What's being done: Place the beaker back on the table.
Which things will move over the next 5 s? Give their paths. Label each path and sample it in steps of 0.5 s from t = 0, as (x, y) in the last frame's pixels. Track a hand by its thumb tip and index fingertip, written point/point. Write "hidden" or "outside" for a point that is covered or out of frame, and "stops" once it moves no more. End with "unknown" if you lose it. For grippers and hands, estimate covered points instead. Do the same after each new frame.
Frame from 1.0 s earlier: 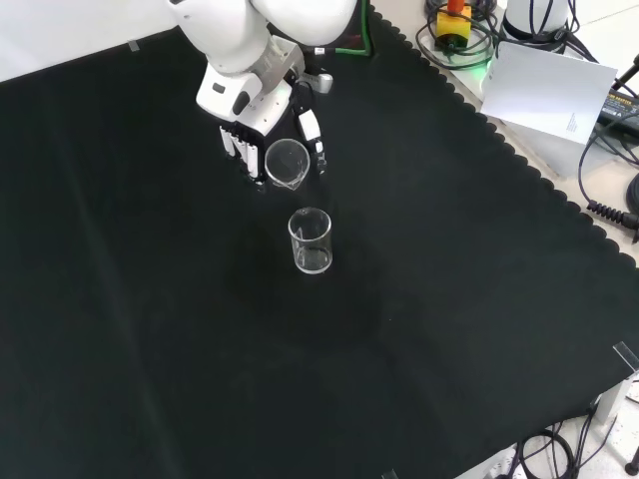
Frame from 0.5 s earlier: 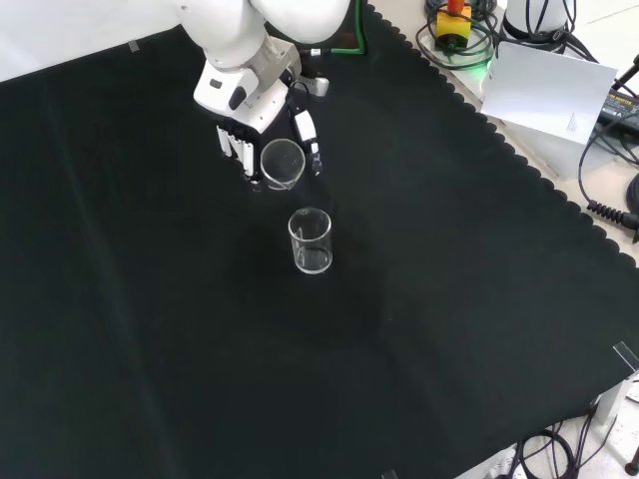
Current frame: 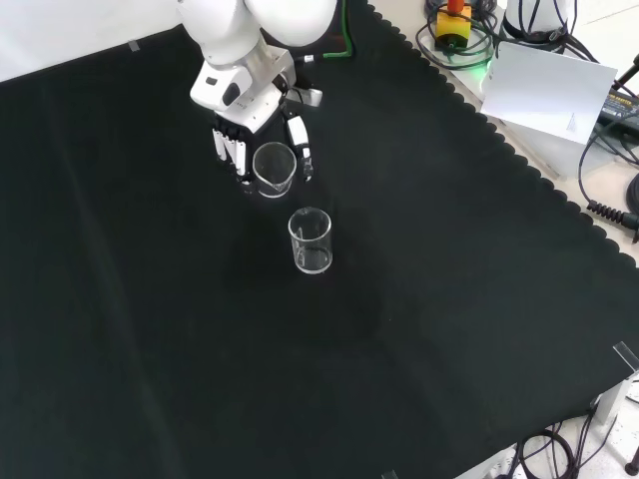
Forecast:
clear glass beaker with spout: (274, 170) (269, 176) (269, 185) (268, 195) (266, 196) (265, 196) (265, 199) (264, 201) (264, 202) (265, 204) (252, 205)
white five-fingered robot hand: (308, 179)/(249, 191) (302, 184)/(244, 195) (302, 191)/(245, 202) (300, 201)/(246, 212) (297, 201)/(243, 212) (296, 202)/(242, 212) (296, 205)/(242, 215) (295, 207)/(241, 218) (295, 207)/(240, 218) (296, 208)/(240, 218) (281, 203)/(218, 211)

